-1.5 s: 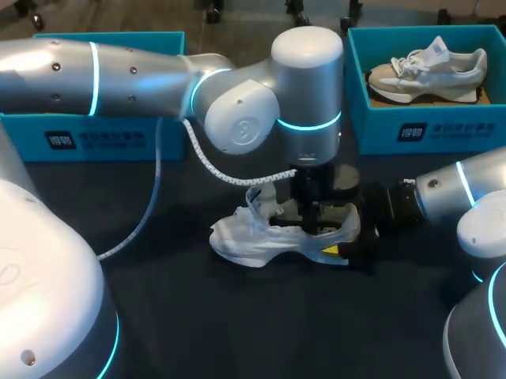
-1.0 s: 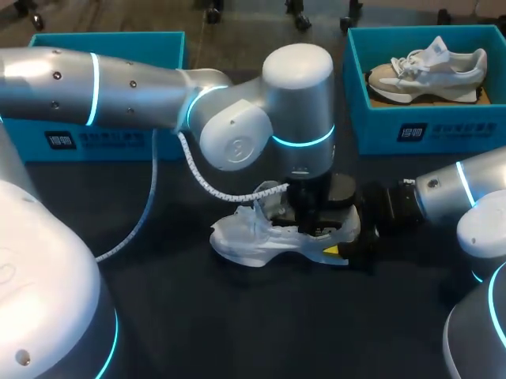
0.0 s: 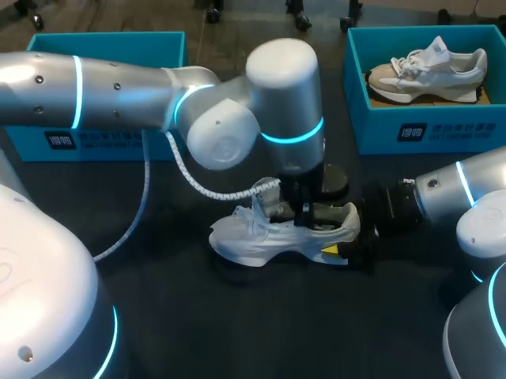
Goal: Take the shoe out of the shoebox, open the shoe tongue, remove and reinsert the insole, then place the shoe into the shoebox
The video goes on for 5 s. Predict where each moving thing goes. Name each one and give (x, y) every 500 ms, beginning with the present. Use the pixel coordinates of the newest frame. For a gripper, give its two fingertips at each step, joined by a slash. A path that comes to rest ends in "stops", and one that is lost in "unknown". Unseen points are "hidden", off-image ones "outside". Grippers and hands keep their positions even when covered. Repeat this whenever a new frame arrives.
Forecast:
blue and black insole: (286, 231) (288, 227) (291, 223) (292, 222) (294, 222) (296, 222) (296, 222) (296, 222) (299, 219) (304, 216) (304, 216)
robot's left gripper: (307, 226)/(307, 228) (301, 217)/(301, 218) (309, 209)/(309, 209) (327, 206)/(327, 206) (335, 199)/(332, 215) (330, 203)/(330, 239) (327, 208)/(328, 236) (328, 218)/(328, 223) (325, 214)/(325, 214) (335, 211)/(335, 211) (339, 206)/(338, 219)

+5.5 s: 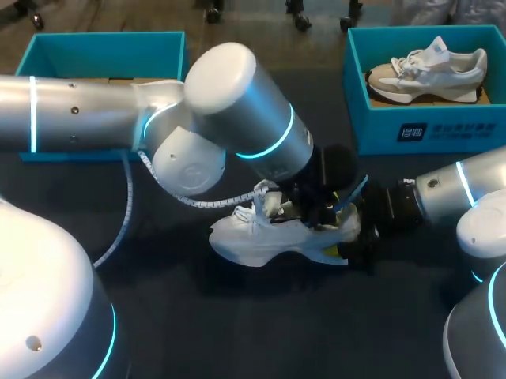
blue and black insole: (304, 216) (304, 216) (304, 216) (313, 210) (347, 182) (389, 148) (416, 129) (421, 117) (426, 110) (394, 127) (361, 143)
robot's left gripper: (334, 203)/(335, 220) (332, 202)/(336, 215) (335, 206)/(338, 215) (344, 208)/(344, 208) (366, 172)/(366, 173) (408, 135)/(408, 135) (436, 112)/(436, 112) (441, 98)/(441, 99) (446, 89)/(446, 89) (411, 95)/(411, 95) (365, 119)/(365, 119)

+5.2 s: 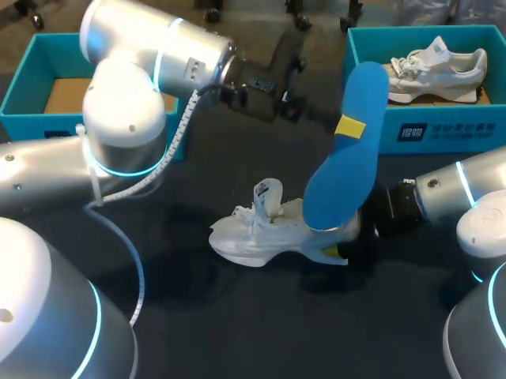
blue and black insole: (348, 150) (352, 143) (361, 126) (354, 119) (334, 134) (330, 146) (329, 156) (319, 162) (315, 167) stops
robot's left gripper: (362, 130)/(362, 130) (366, 126)/(366, 126) (371, 93)/(371, 93) (369, 77)/(369, 77) (348, 89)/(348, 89) (346, 101)/(346, 101) (340, 113)/(340, 113) (327, 121)/(327, 121) (323, 125)/(323, 125) stops

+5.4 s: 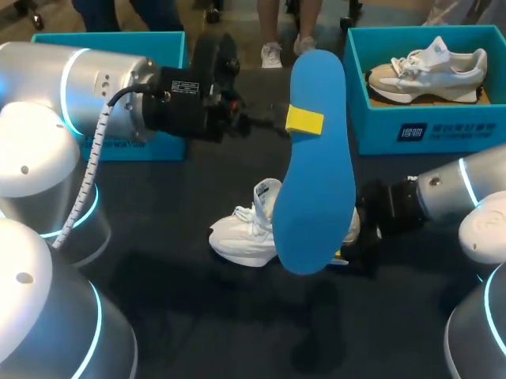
robot's right gripper: (327, 254)/(326, 219) (336, 246)/(335, 211) (339, 238)/(340, 203) (338, 234)/(341, 200) (335, 232)/(340, 197) (335, 228)/(337, 192) (334, 230)/(337, 194) (334, 230)/(337, 194) (324, 221)/(326, 186) (312, 223)/(311, 191) (304, 228)/(304, 213)

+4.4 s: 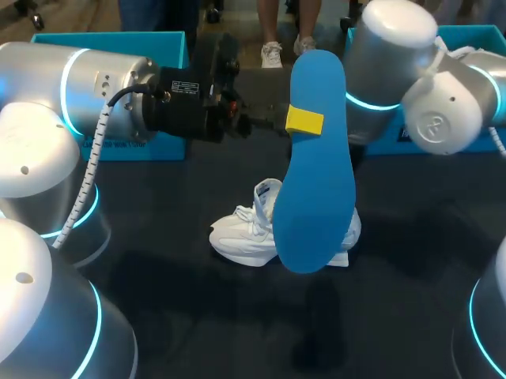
white sneaker: (283, 232) (283, 231) (284, 229) (284, 222) (284, 214) (285, 205) (286, 210) (287, 216) (288, 221) stops
robot's right gripper: (315, 221)/(315, 189) (304, 228)/(304, 209) (307, 223)/(307, 222) (308, 214)/(309, 214) (305, 218)/(306, 218) (304, 218)/(305, 218) (306, 223)/(307, 223) (307, 232)/(308, 232) (288, 230)/(310, 232) (285, 214)/(317, 222) (298, 202)/(320, 210)

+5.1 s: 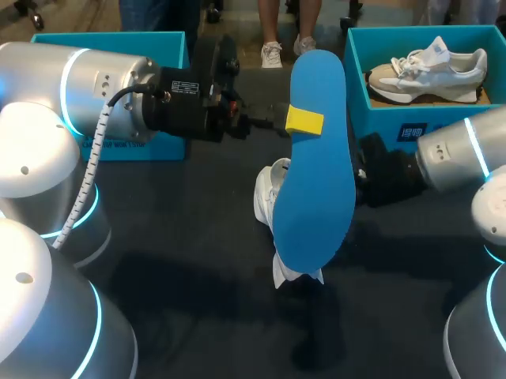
blue and black insole: (315, 167) (315, 167) (315, 167) (315, 167) (309, 160) (286, 149) (261, 138) (251, 140) (249, 147) (250, 153) (250, 157)
robot's left gripper: (323, 126)/(323, 125) (323, 126)/(323, 125) (323, 126)/(323, 125) (323, 126)/(323, 125) (323, 127)/(323, 127) (293, 133)/(293, 133) (266, 140)/(266, 140) (253, 149)/(252, 149) (257, 142)/(257, 143) (254, 150)/(253, 151) (247, 174)/(247, 175)
robot's right gripper: (301, 203)/(320, 212) (303, 198)/(316, 209) (316, 178)/(320, 198) (324, 172)/(325, 194) stops

